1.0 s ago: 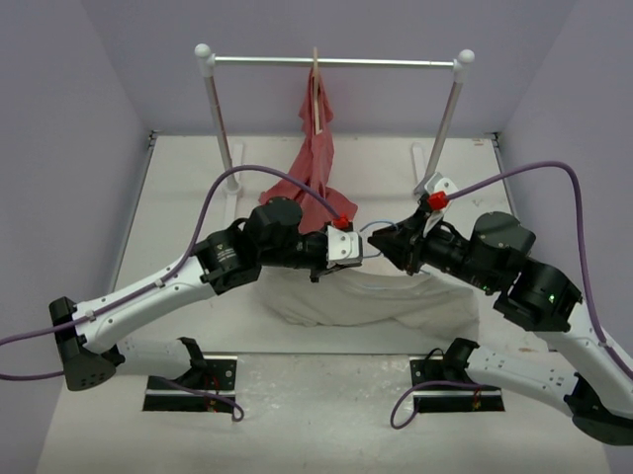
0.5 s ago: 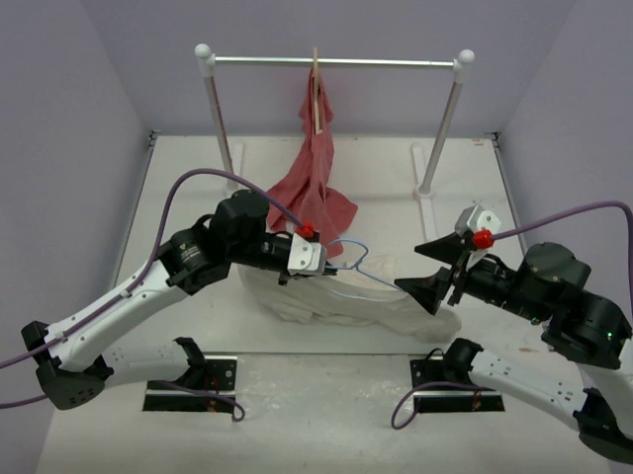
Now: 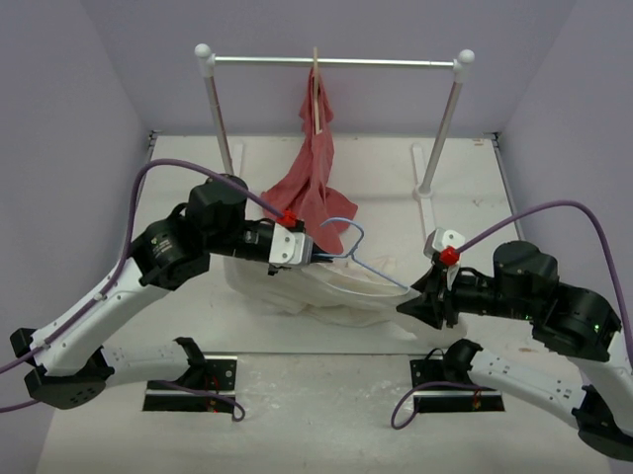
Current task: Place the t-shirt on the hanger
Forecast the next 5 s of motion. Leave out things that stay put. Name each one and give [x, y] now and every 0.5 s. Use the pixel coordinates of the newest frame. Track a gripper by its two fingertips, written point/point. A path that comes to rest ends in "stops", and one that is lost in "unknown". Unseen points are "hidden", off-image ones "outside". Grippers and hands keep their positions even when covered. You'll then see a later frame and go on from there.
white t-shirt: [338, 293] [375, 272] [413, 254] [450, 241] [400, 222] [379, 185] [381, 189] [384, 225] [372, 193] stops
blue wire hanger: [344, 266] [420, 237] [479, 208] [466, 171] [396, 148] [411, 109] [422, 125] [392, 148] [395, 105] [385, 102] [385, 112]
robot's left gripper: [333, 259]/[333, 259] [312, 183]/[329, 236] [202, 147]/[250, 167] [239, 198]/[279, 219] [212, 215]/[253, 231] [210, 237]/[249, 252] [205, 239]/[243, 254] [220, 239]/[257, 254] stops
robot's right gripper: [396, 307]/[401, 293] [413, 289]/[414, 288] [516, 280]/[517, 280] [514, 247]/[515, 247] [410, 203]/[411, 203] [402, 184]/[403, 184] [408, 199]/[409, 199] [388, 202]/[389, 202] [386, 159]/[387, 159] [379, 158]/[380, 158] [362, 170]/[389, 172]

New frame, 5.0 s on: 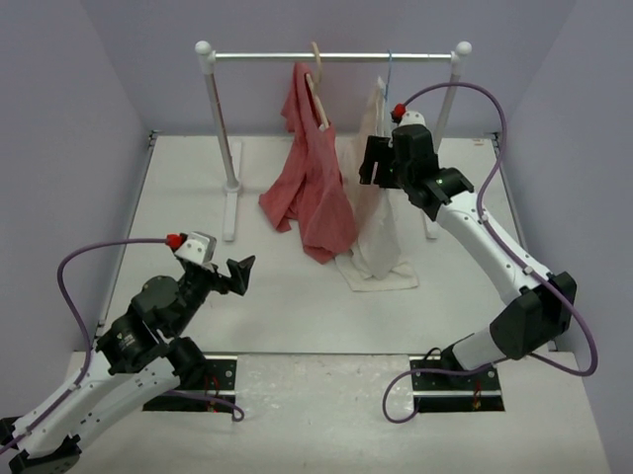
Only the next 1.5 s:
robot's left gripper: [216, 240]/[253, 255] [166, 235]/[207, 228] [147, 238]/[188, 226] [161, 236]/[201, 229]
robot's right gripper: [362, 171]/[389, 172] [419, 184]/[460, 187] [468, 243]/[510, 251] [463, 251]/[505, 260]

